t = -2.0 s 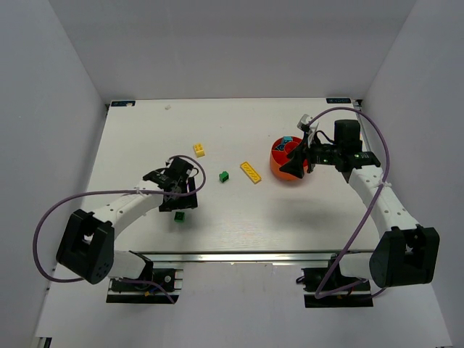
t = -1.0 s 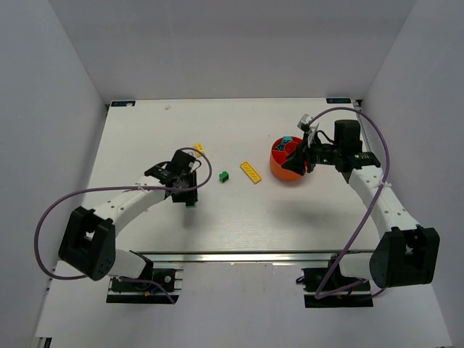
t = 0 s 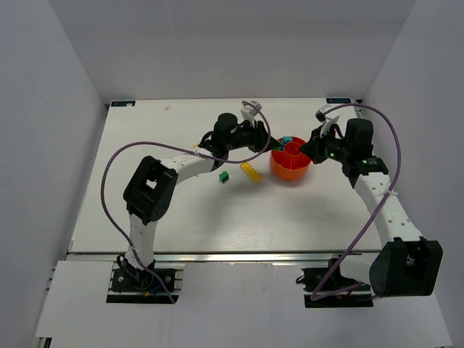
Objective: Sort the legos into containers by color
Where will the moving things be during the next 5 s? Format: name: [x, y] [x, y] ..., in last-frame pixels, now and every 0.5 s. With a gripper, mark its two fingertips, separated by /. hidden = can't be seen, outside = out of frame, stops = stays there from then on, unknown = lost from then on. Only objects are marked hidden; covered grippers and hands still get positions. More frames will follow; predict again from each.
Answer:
green square lego brick: [278, 147] [286, 150] [285, 153] [280, 161] stops
green square lego brick: [224, 176] [224, 176] [224, 176] [224, 176] [224, 176] hidden hidden hidden hidden [271, 161] [277, 150]
robot's left gripper: [275, 141]/[280, 144] [285, 145]/[289, 148] [284, 148]/[289, 151] [282, 147]/[290, 151] [253, 130]/[262, 137] [214, 178]/[227, 188] [216, 169]/[230, 180] [223, 173]/[227, 176] [258, 151]/[262, 153] [273, 156]/[277, 155] [275, 147]/[279, 145]
robot's right gripper: [300, 147]/[300, 147] [301, 147]/[301, 147] [301, 147]/[301, 147] [301, 148]/[301, 148] [286, 170]/[291, 159] [285, 174]/[287, 167] [285, 174]/[288, 166] [285, 174]/[288, 166] [295, 157]/[295, 157] [308, 146]/[308, 146] [308, 146]/[308, 146]

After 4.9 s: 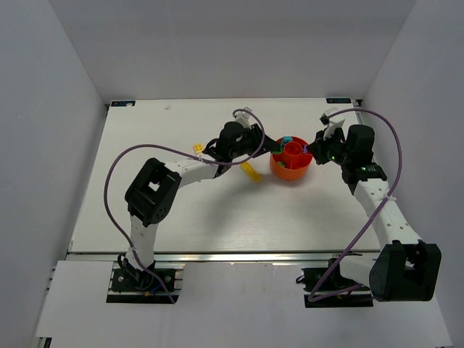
green square lego brick: [276, 149] [279, 152] [280, 160] stops
long yellow lego plate: [251, 173] [251, 173] [251, 173] [251, 173] [251, 173] [251, 173] [251, 172] [252, 172] [262, 148] [288, 149] [303, 149]
robot's left gripper: [275, 147]/[279, 145] [278, 150]/[283, 148] [280, 145]/[288, 142] [255, 139]/[265, 141] [191, 167]/[214, 178] [175, 162]/[200, 170] [175, 163]/[200, 171] [174, 163]/[200, 171] [173, 164]/[199, 172] [176, 166]/[200, 174] [177, 167]/[201, 175]
robot's right gripper: [308, 146]/[308, 146] [308, 146]/[308, 146] [308, 146]/[308, 146] [287, 175]/[292, 162] [246, 162]/[253, 149] [239, 166]/[252, 154] [242, 172]/[251, 164] [242, 172]/[247, 167] [253, 144]/[257, 138] [282, 143]/[289, 139] [302, 142]/[309, 141]

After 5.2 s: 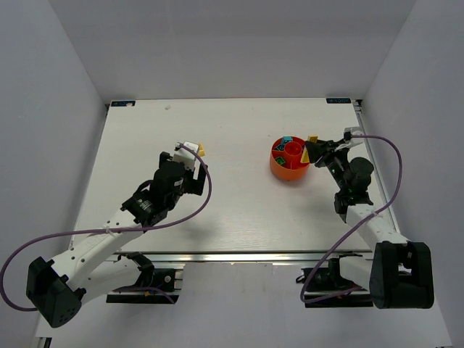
long yellow lego plate: [309, 149] [308, 150] [305, 156] [303, 162] [303, 164] [303, 164] [303, 164] [303, 164] hidden [303, 164] [303, 164]
small yellow lego brick: [199, 149] [199, 149] [199, 149] hidden [199, 149] [199, 149] [199, 150] [199, 151] [214, 154] [231, 166] [237, 172]
robot's left gripper: [177, 167]/[201, 175] [177, 167]/[201, 175] [178, 168]/[202, 176] [182, 170]/[206, 177] [193, 154]/[201, 154] [191, 147]/[209, 142] [189, 153]/[205, 149] [193, 152]/[201, 150] [208, 161]/[215, 162] [226, 170]/[231, 176] [233, 175]/[238, 181]
robot's right gripper: [307, 140]/[315, 139] [307, 141]/[313, 140] [304, 151]/[309, 150] [300, 152]/[312, 151] [328, 113]/[330, 112] [308, 147]/[319, 138] [306, 154]/[316, 144] [306, 153]/[316, 144] [298, 161]/[302, 153] [265, 160]/[268, 159] [241, 171]/[246, 172]

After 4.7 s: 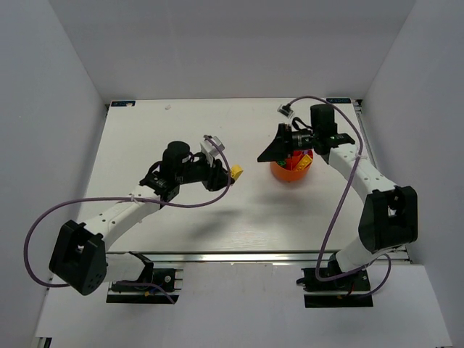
small yellow lego brick: [236, 172] [238, 173] [242, 174] [243, 173] [242, 170] [256, 157] [283, 153] [297, 160] [298, 165] stops
robot's left gripper: [230, 174]/[234, 180] [234, 174]/[239, 180] [236, 177]/[241, 183] [236, 175]/[241, 181] [236, 170]/[242, 176] [226, 160]/[243, 176] [193, 170]/[214, 184] [186, 169]/[208, 183] stops
robot's right gripper: [256, 159]/[259, 158] [239, 173]/[244, 174] [239, 172]/[240, 172] [238, 171]/[240, 172] [238, 172]/[240, 172] [249, 161]/[251, 161] [288, 148]/[290, 143] [302, 164]/[301, 159] [301, 166]/[300, 160] [303, 165]/[301, 159] [302, 168]/[300, 156]

